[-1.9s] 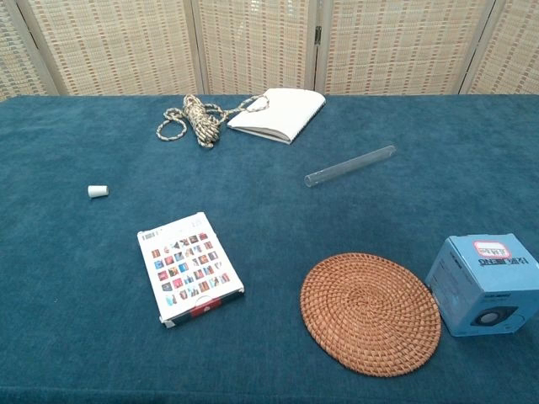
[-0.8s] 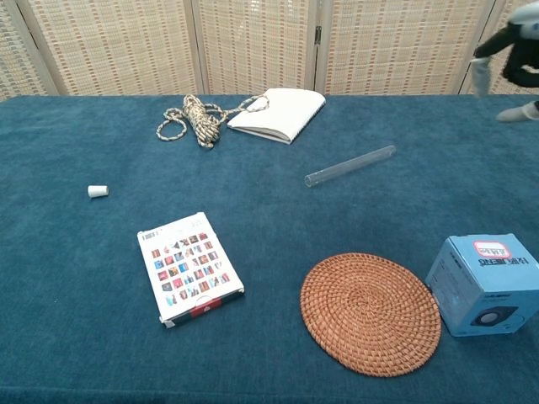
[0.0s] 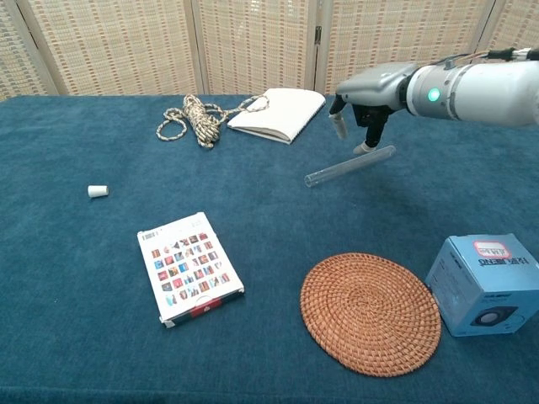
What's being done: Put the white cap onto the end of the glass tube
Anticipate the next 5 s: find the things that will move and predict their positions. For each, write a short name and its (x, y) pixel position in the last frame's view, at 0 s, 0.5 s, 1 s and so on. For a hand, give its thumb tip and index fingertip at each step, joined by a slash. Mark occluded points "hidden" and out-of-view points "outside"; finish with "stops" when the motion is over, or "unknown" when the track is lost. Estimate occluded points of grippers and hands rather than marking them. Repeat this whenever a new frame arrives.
clear glass test tube: (349, 166) (349, 166) (349, 165) (348, 163) (346, 159) (352, 140) (391, 106) (440, 86) (451, 96) (456, 103) (460, 108)
left robot hand: outside outside outside outside outside outside outside (8, 114)/(45, 94) (17, 162)/(59, 158) (35, 183)/(73, 177) (49, 194)/(84, 190)
right robot hand: (355, 151)/(343, 137) (340, 172)/(328, 159) (345, 172)/(336, 160) (347, 169)/(339, 158) (345, 166)/(338, 155) (351, 146)/(344, 135) (392, 112)/(383, 100) (440, 94)/(431, 81) (451, 104)/(442, 91) (456, 110)/(447, 97) (460, 115)/(452, 101)

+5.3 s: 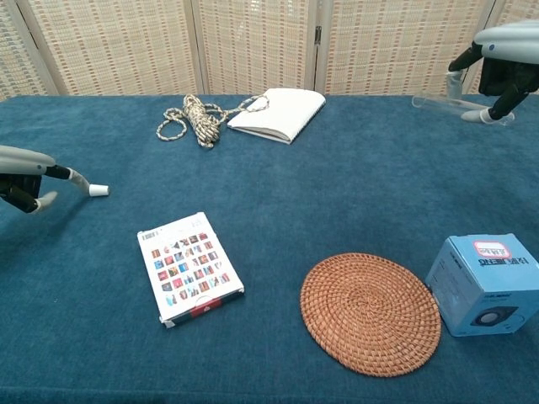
clear glass test tube: (463, 109) (467, 111) (467, 111) (466, 112) (467, 113) (470, 115) (471, 117) (472, 120) (473, 121) (464, 121) (411, 116)
small white cap: (99, 190) (107, 186) (111, 186) (111, 186) (111, 186) (111, 186) (111, 186) (111, 186) (112, 182) (111, 166) (102, 102)
left robot hand: (56, 194)/(89, 192) (64, 184)/(99, 181) (66, 172)/(101, 167) (69, 158)/(91, 142) (79, 163)/(95, 140) (92, 177)/(112, 155) (102, 185)/(118, 169) (105, 187)/(118, 175) (107, 183)/(117, 173) (106, 167)/(115, 157) (95, 103)/(105, 93)
right robot hand: (463, 116)/(454, 103) (467, 117)/(458, 104) (468, 118)/(459, 104) (467, 119)/(457, 105) (467, 121)/(458, 107) (470, 123)/(461, 110) (471, 126)/(462, 112) (472, 128)/(464, 115) (473, 129)/(465, 116) (464, 129)/(456, 116) (413, 125)/(406, 112)

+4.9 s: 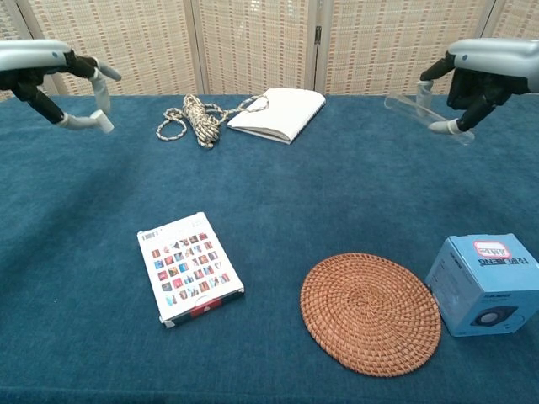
clear glass test tube: (429, 119) (342, 107) (284, 103) (253, 106) (246, 108) (244, 111) (241, 116) (241, 120) (249, 124) (281, 127) (326, 155)
small white cap: (102, 121) (100, 25) (133, 3) (173, 12) (191, 26) (203, 36) (206, 46) (207, 54) (210, 63) (231, 81) (266, 132)
left robot hand: (96, 123)/(105, 112) (92, 23)/(103, 19) (121, 1)/(135, 0) (163, 10)/(174, 2) (183, 26)/(193, 11) (195, 37)/(205, 21) (199, 47)/(210, 32) (202, 55)/(213, 40) (197, 63)/(214, 42) (167, 67)/(200, 21) (114, 82)/(143, 35)
right robot hand: (430, 127)/(423, 114) (342, 117)/(338, 105) (284, 114)/(282, 102) (252, 115)/(251, 104) (245, 116)/(245, 106) (242, 118)/(243, 108) (240, 121)/(241, 112) (239, 125)/(240, 115) (244, 127)/(245, 117) (276, 132)/(275, 120) (317, 157)/(314, 148)

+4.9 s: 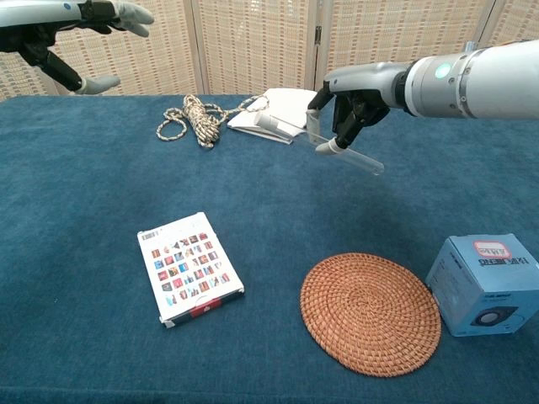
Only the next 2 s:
clear glass test tube: (326, 148) (324, 170) (320, 180) (317, 189) (317, 189)
small white cap: (266, 121) (265, 158) (265, 183) (266, 210) (266, 210)
left robot hand: (118, 81)/(147, 35) (107, 87)/(136, 38) (99, 91)/(128, 42) (88, 89)/(116, 41) outside
right robot hand: (318, 150)/(314, 140) (314, 176)/(311, 166) (317, 176)/(315, 163) (324, 170)/(322, 154) outside

